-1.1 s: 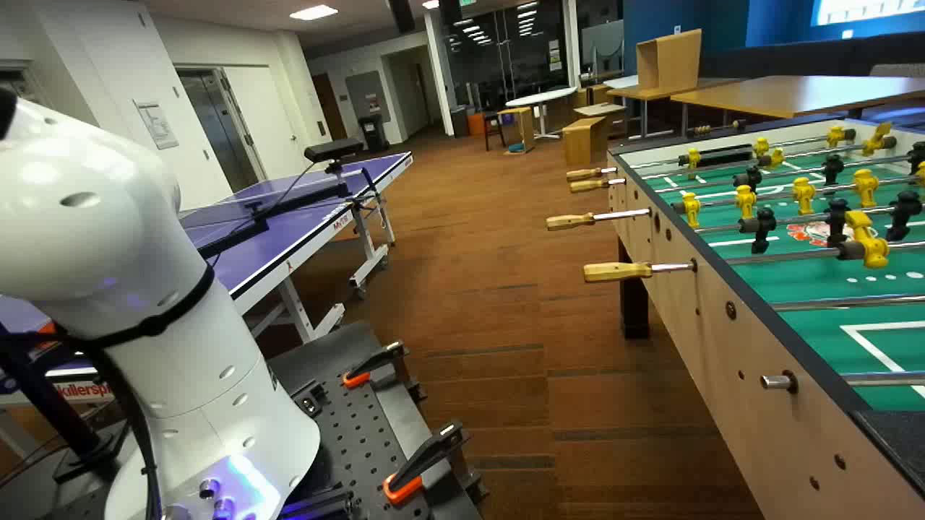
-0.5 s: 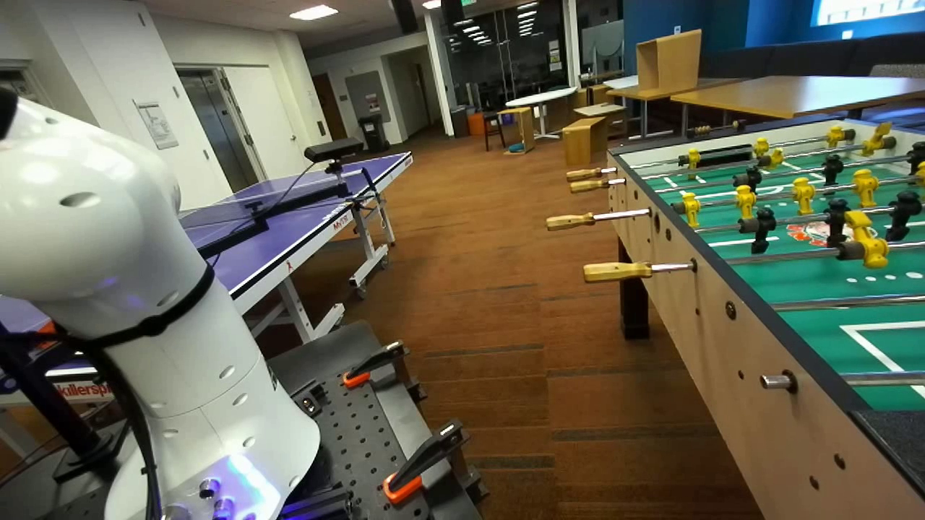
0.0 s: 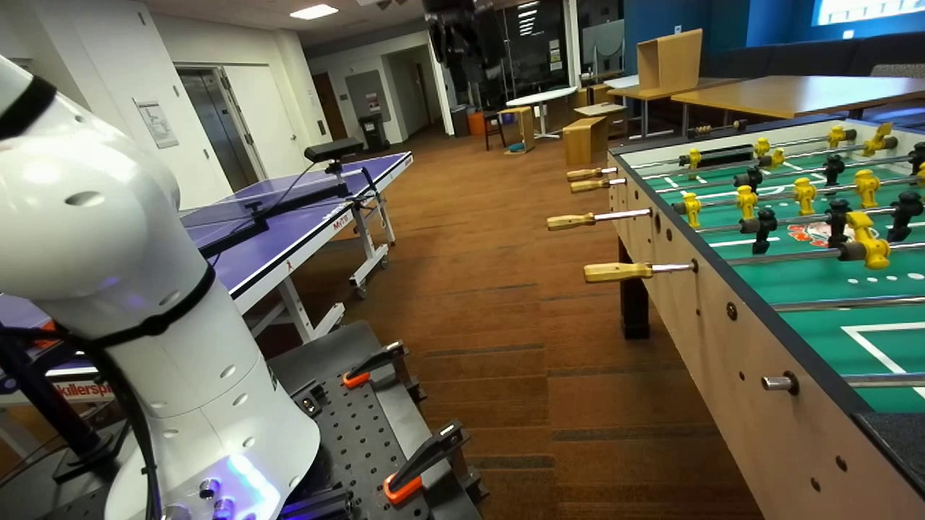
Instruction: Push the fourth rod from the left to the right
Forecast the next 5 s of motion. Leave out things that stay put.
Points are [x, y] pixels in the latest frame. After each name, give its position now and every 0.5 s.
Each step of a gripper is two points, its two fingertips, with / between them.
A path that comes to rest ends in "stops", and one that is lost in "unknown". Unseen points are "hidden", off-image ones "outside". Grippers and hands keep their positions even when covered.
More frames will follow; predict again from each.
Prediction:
gripper: [497, 95]/[466, 91] [537, 171]/[513, 158] [554, 186]/[531, 171] [558, 204]/[540, 184] [555, 220]/[542, 197] [566, 223]/[554, 198] [567, 224]/[557, 199] [562, 227]/[553, 202] [561, 230]/[552, 206] [561, 232]/[557, 220] [565, 231]/[562, 220]

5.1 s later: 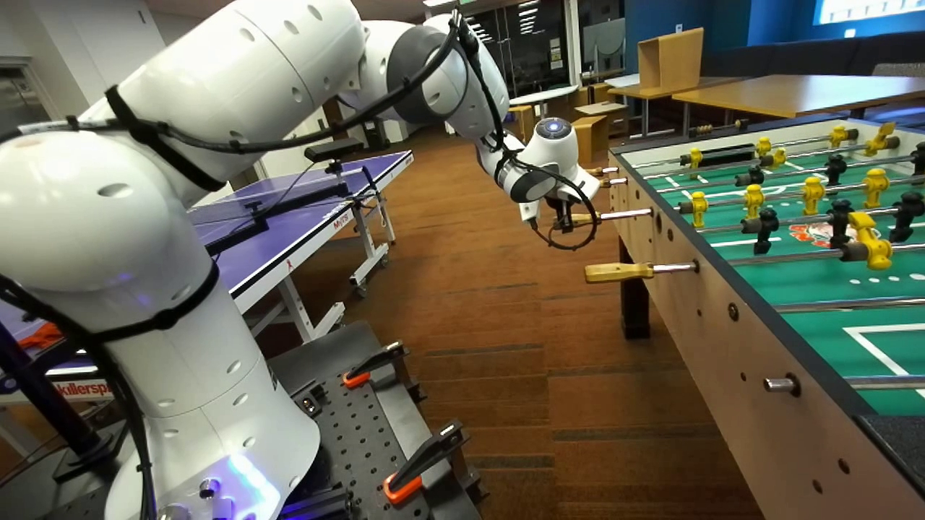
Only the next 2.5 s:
foosball rod with wooden handle and yellow players: [750, 201] [764, 198] [778, 197] stops
gripper: [567, 231]/[563, 219] [579, 229]/[576, 218] [592, 228]/[588, 217] [597, 227]/[593, 216] [615, 217]/[607, 198] [613, 176]/[599, 153]

